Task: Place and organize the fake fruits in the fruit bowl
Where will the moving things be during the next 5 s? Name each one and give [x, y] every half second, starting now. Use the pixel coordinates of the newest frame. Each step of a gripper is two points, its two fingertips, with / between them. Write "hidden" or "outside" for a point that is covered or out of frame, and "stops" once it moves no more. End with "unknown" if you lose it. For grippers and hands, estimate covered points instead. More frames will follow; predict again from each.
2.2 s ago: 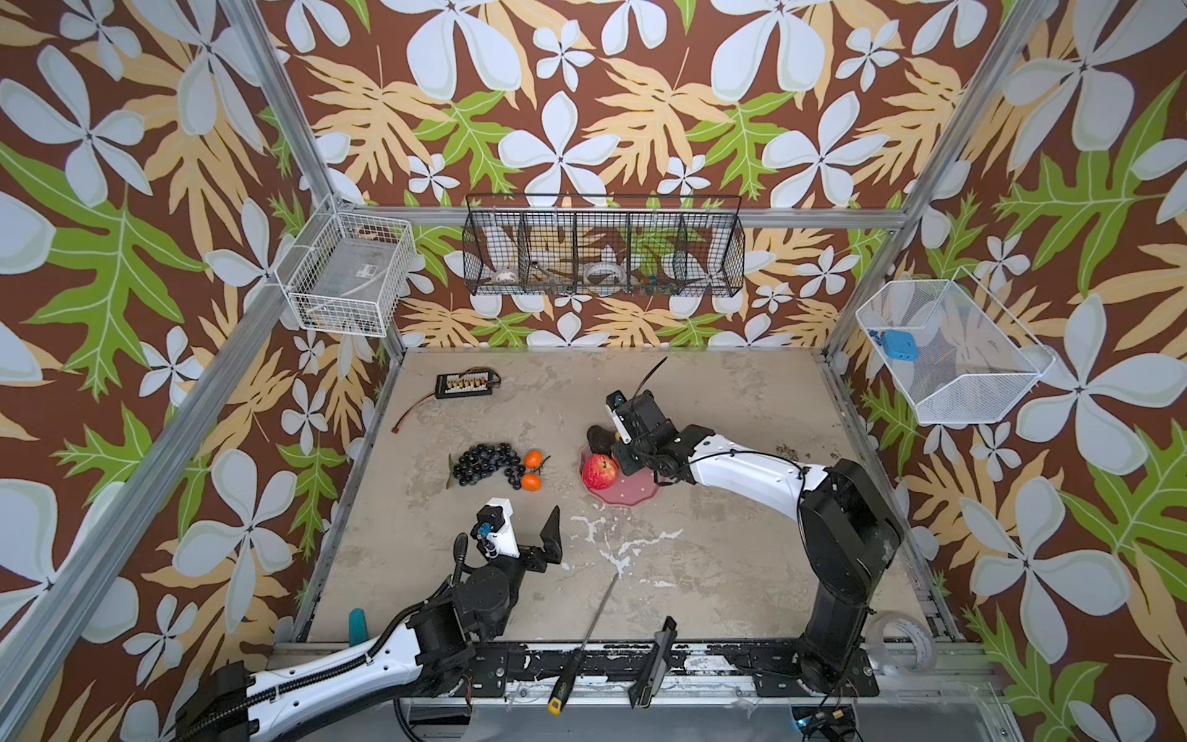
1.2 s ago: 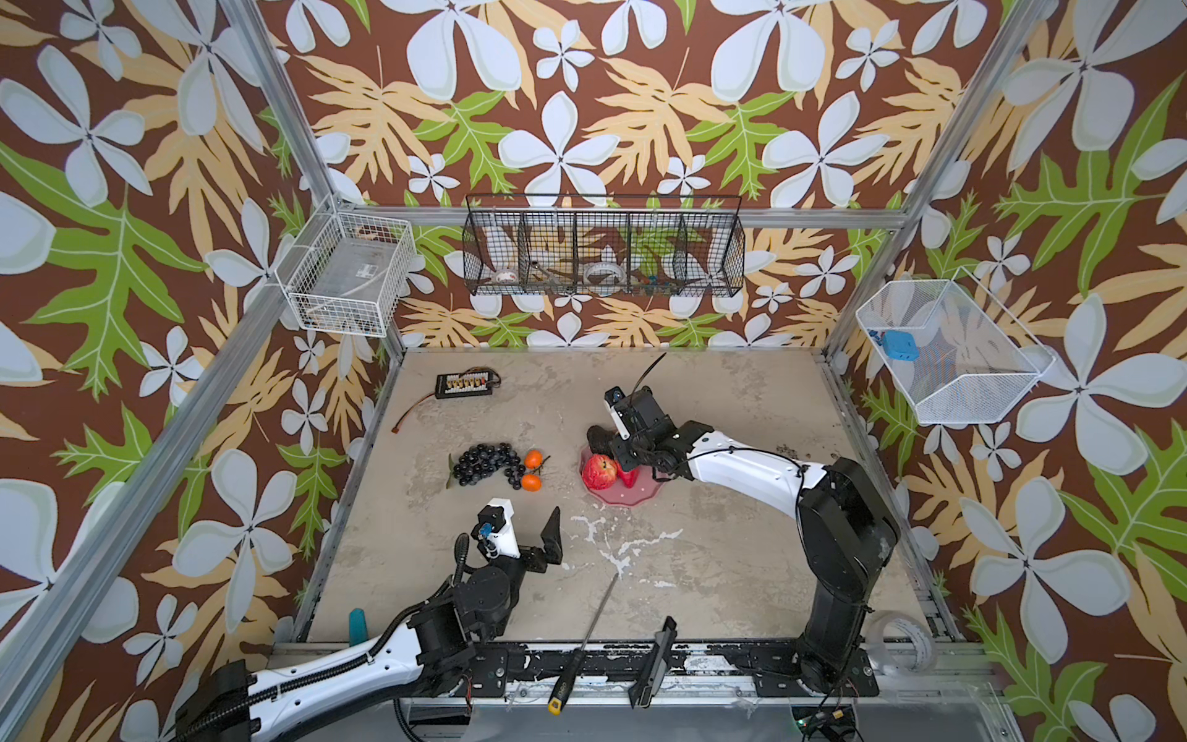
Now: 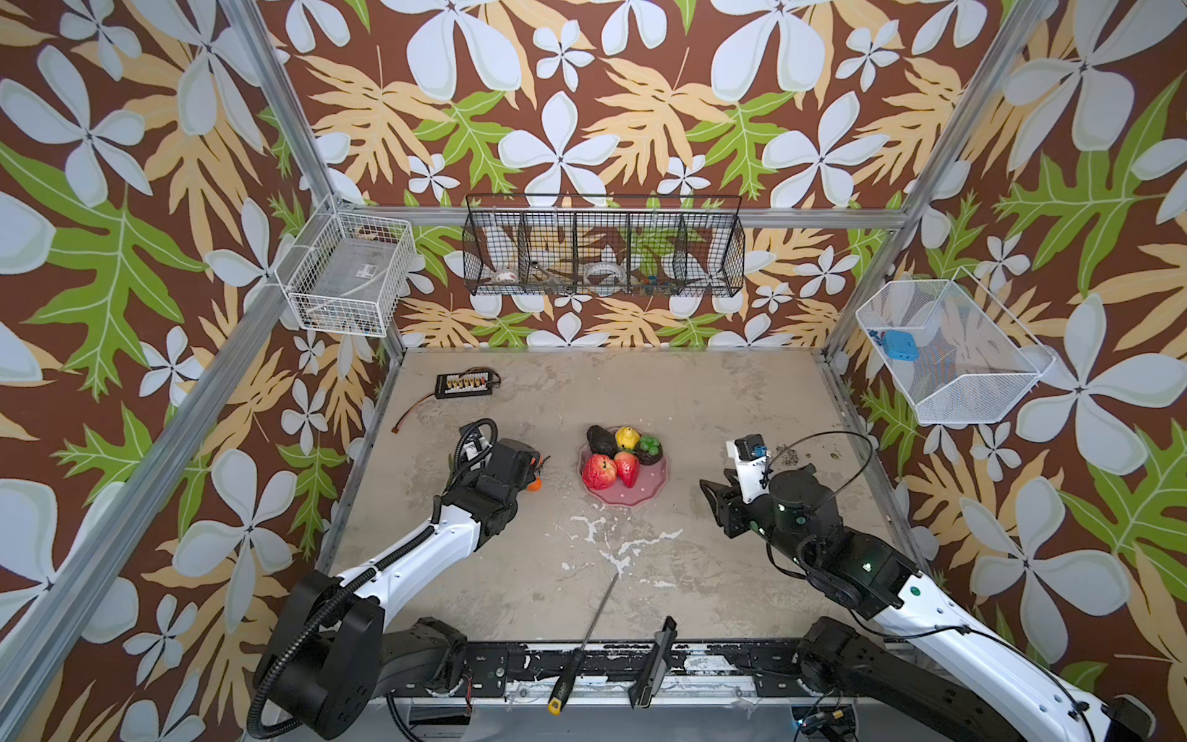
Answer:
dark grape bunch with leaf: [486, 464] [486, 464] [486, 464] [486, 464] [486, 464] [487, 464] [488, 464] [491, 461] [489, 456] [486, 447] [478, 431]
robot's left gripper: [469, 477]/[513, 457] [445, 475]/[477, 448] [448, 483]/[472, 461] [449, 480]/[465, 461] [445, 473]/[457, 456] [444, 470]/[454, 455] [449, 469]/[457, 457] [458, 462]/[463, 455] [454, 454]/[458, 449] [457, 436]/[460, 433] [474, 409]/[476, 407]

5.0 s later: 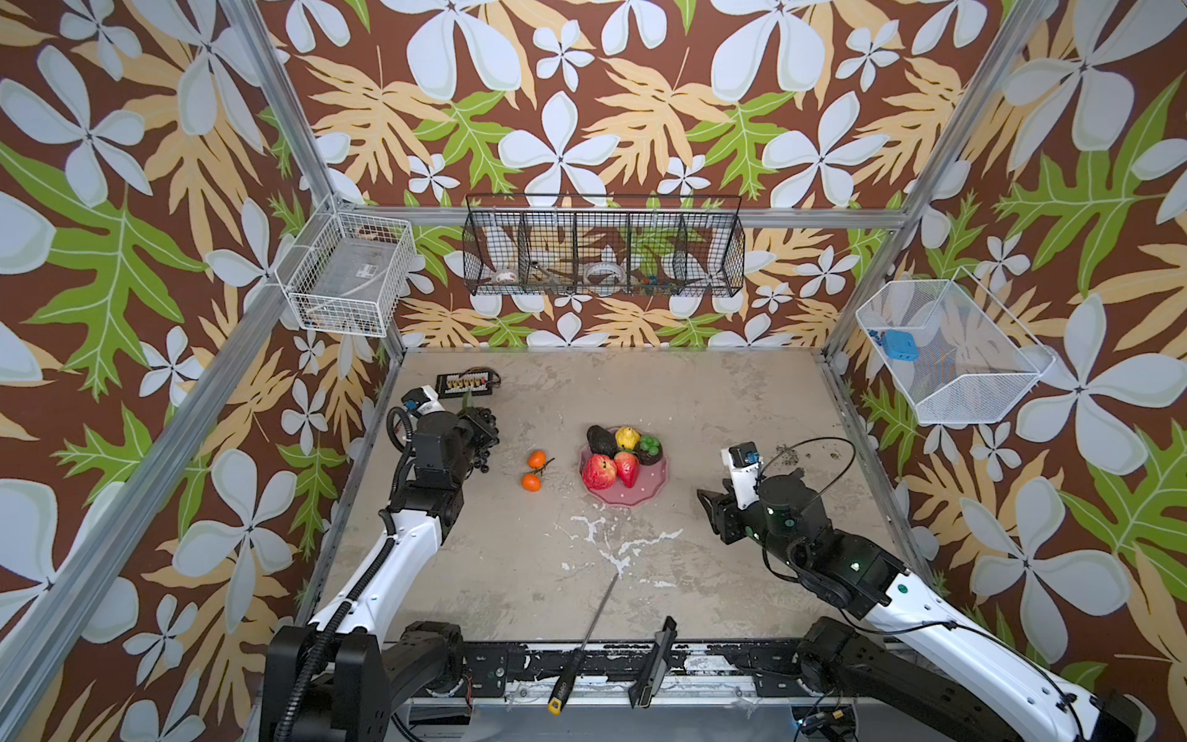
dark grape bunch with leaf: [477, 429] [503, 462] [504, 464] [504, 464] [503, 461] [503, 458] [503, 456] [503, 456] [497, 449] [514, 430] [555, 442]
robot's left gripper: [473, 411]/[475, 409] [479, 411]/[484, 407] [482, 468]/[498, 457] [489, 486]/[507, 474] [494, 497]/[508, 489] [495, 484]/[510, 476] [500, 479]/[506, 476] [499, 471]/[503, 470] [497, 451]/[501, 449] [515, 427]/[518, 425] [582, 428]/[587, 427]

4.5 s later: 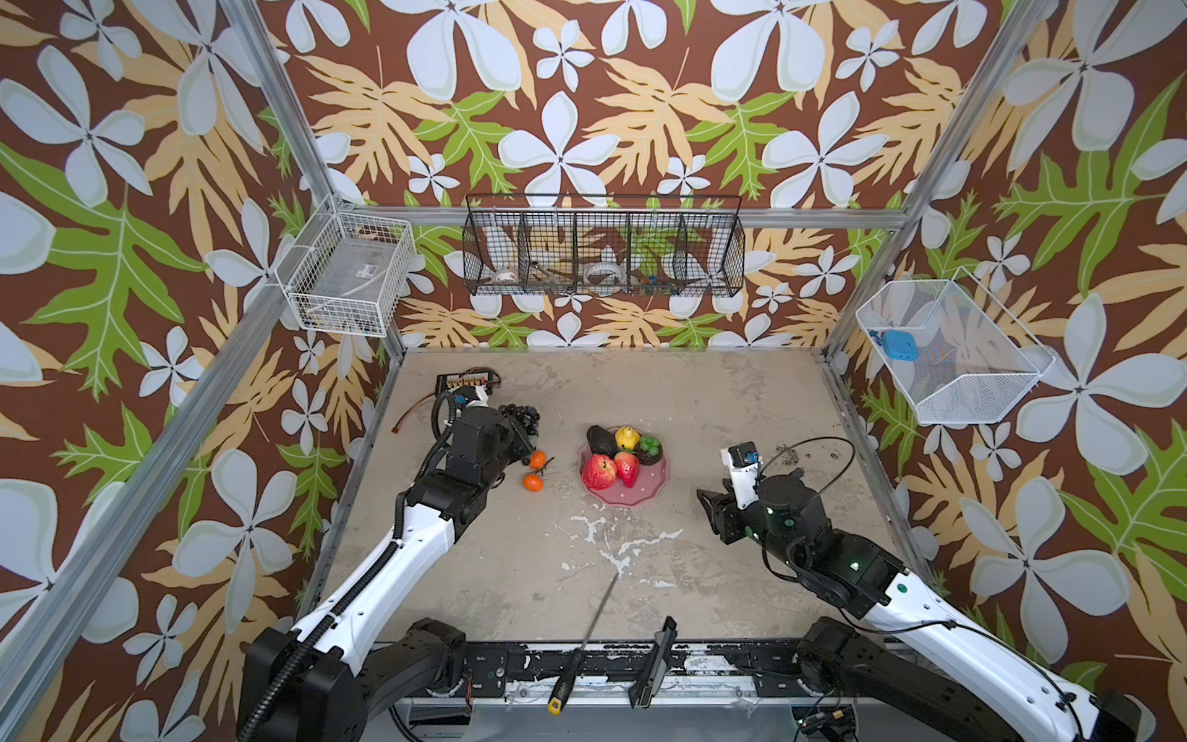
dark grape bunch with leaf: [516, 429] [557, 443] [599, 458] [631, 469] [628, 469] [636, 473] stops
robot's left gripper: [517, 426]/[521, 424] [589, 429]/[593, 428] [640, 458]/[644, 458] [635, 471]/[639, 471] [627, 459]/[631, 459] [633, 477]/[637, 478] [650, 470]/[654, 471] [648, 457]/[652, 457] [638, 454]/[650, 456] [631, 455]/[650, 457] [626, 455]/[645, 456]
robot's right gripper: [698, 493]/[721, 483] [697, 492]/[721, 482] [702, 486]/[726, 478] [702, 486]/[727, 478] [703, 486]/[727, 478] [703, 487]/[727, 478] [703, 487]/[727, 478] [702, 487]/[727, 478] [701, 488]/[726, 479] [691, 479]/[717, 474] [671, 473]/[693, 470]

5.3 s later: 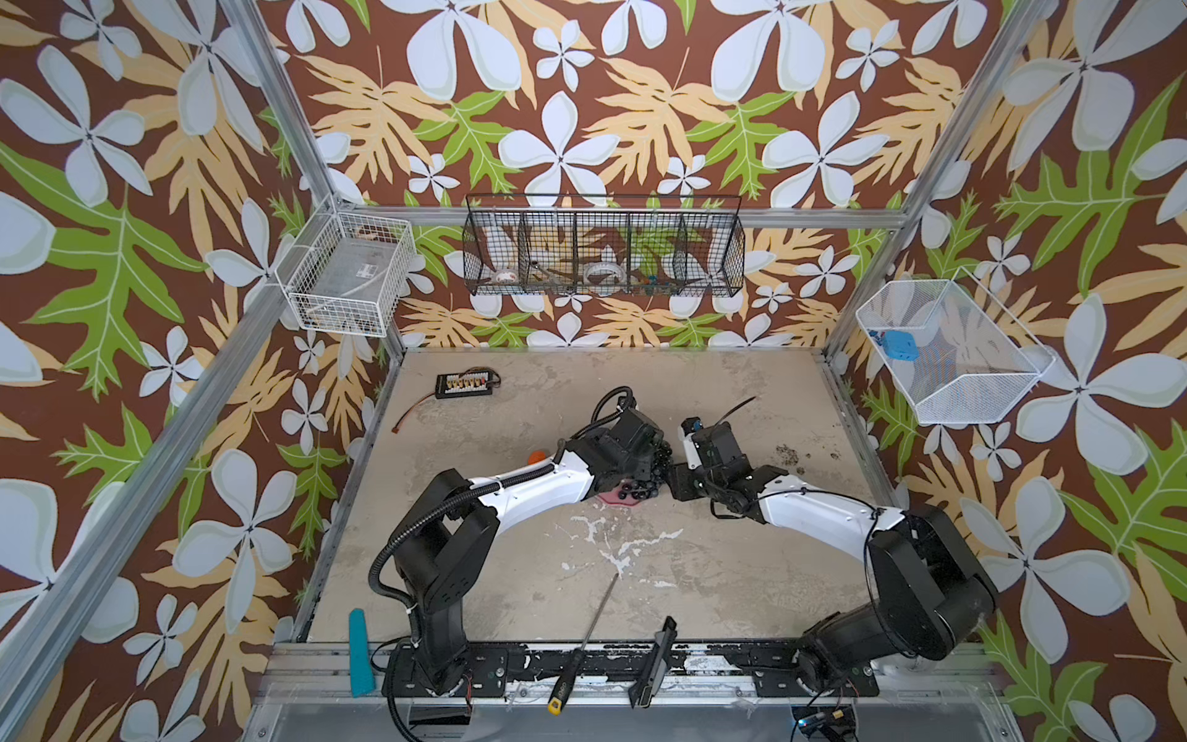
robot's left gripper: [626, 454]/[646, 455] [626, 447]/[650, 449] [620, 442]/[646, 444] [612, 443]/[641, 444] [604, 444]/[634, 445] [592, 447]/[622, 447] [558, 447]/[588, 442] [557, 452]/[587, 448] [556, 455]/[586, 451] [555, 455]/[585, 450] [546, 451]/[576, 445]
robot's right gripper: [666, 477]/[687, 473] [653, 484]/[672, 479] [642, 489]/[655, 484] [650, 481]/[669, 476] [661, 472]/[683, 467] [681, 458]/[703, 454] [710, 452]/[733, 455] [696, 449]/[713, 454] [664, 453]/[677, 456] [653, 459]/[665, 460] [673, 445]/[690, 444]

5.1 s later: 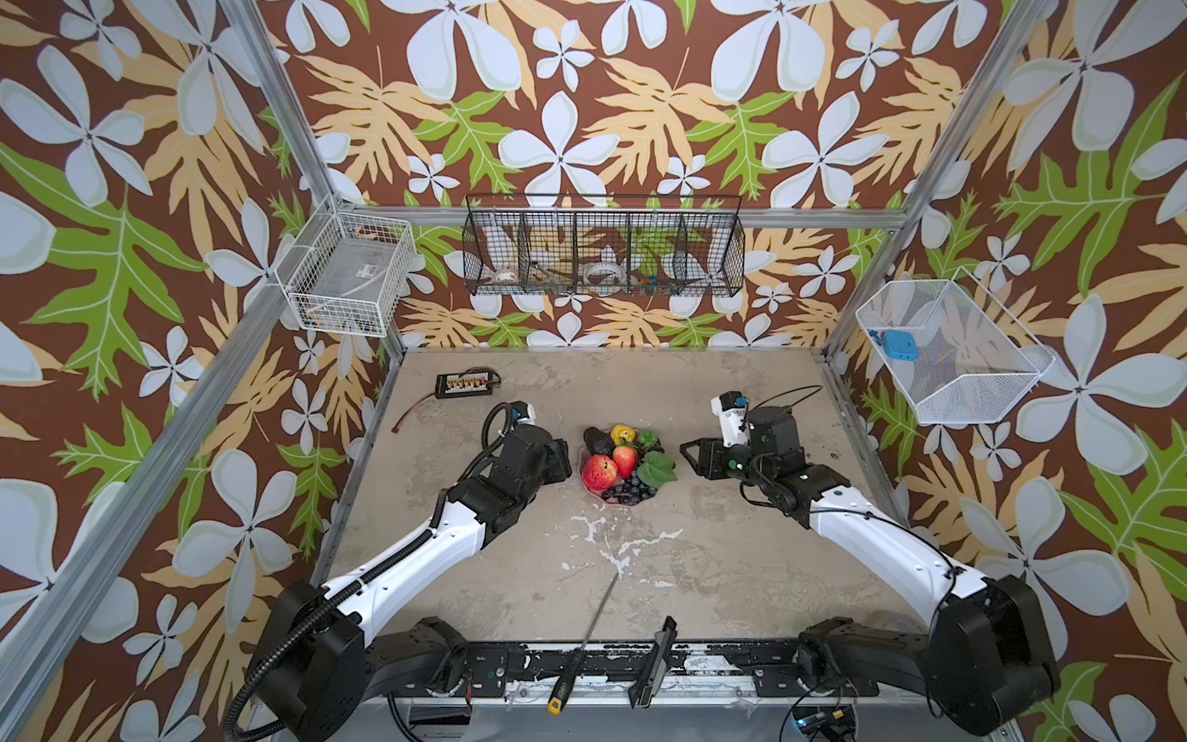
pair of small oranges on a stem: hidden hidden [538, 467] [538, 467] [538, 467] [536, 466] [577, 464] [621, 470] [632, 475] stops
robot's left gripper: [535, 452]/[566, 446] [505, 480]/[543, 468] [519, 484]/[550, 473] [524, 485]/[545, 478] [525, 484]/[545, 477] [527, 479]/[544, 473] [565, 475]/[580, 472] [613, 481]/[627, 480] [625, 485]/[638, 484] stops
robot's right gripper: [681, 448]/[699, 448] [700, 485]/[718, 483] [701, 494]/[720, 492] [701, 494]/[720, 492] [702, 494]/[721, 492] [702, 491]/[720, 489] [691, 474]/[707, 473] [664, 476]/[676, 476] [658, 473]/[667, 475] [653, 473]/[659, 474] [654, 474]/[654, 474]

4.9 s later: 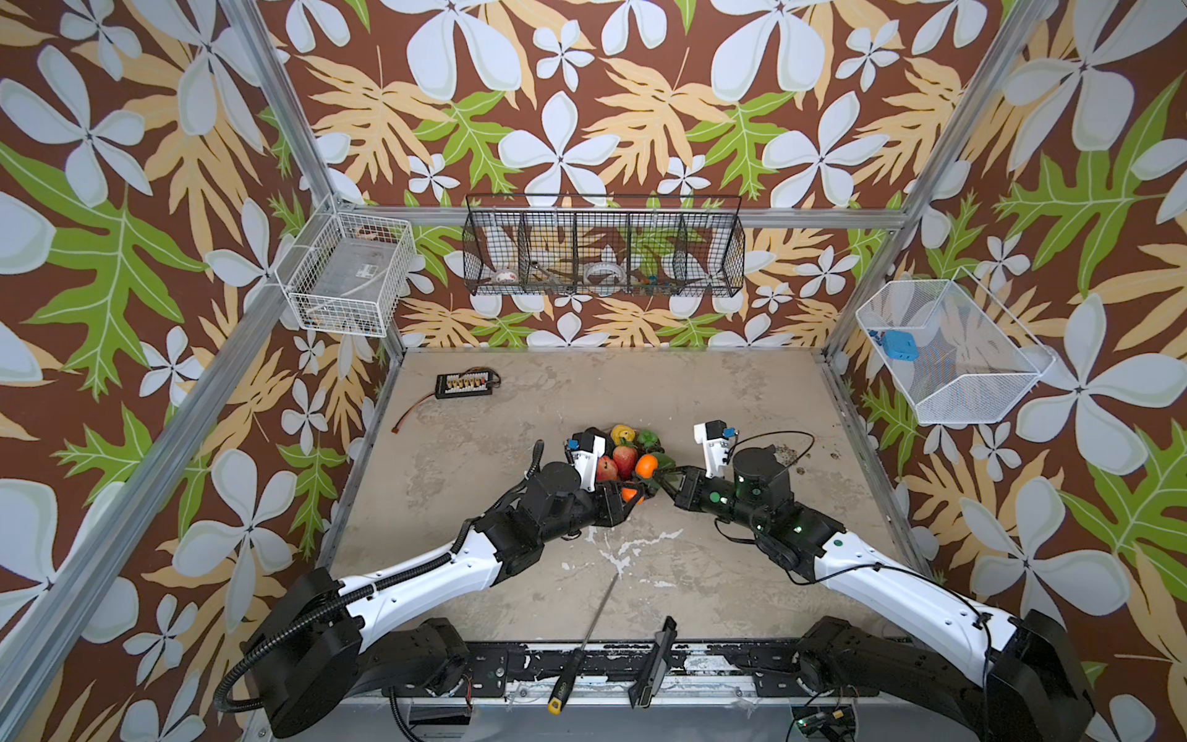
robot's left gripper: [629, 490]/[644, 490] [623, 489]/[648, 489] [540, 469]/[578, 461] [514, 479]/[553, 468] [509, 478]/[550, 468] [510, 479]/[550, 468] [500, 463]/[543, 447] [437, 470]/[484, 445] [417, 475]/[464, 456] [433, 463]/[480, 451] [434, 461]/[482, 450]
robot's right gripper: [653, 474]/[655, 475] [653, 467]/[654, 467] [647, 445]/[648, 445] [634, 452]/[634, 452] [628, 451]/[633, 450] [627, 444]/[638, 442] [659, 429]/[679, 423] [773, 439]/[816, 449] [789, 451]/[832, 465] [766, 452]/[807, 457] [757, 450]/[805, 453]

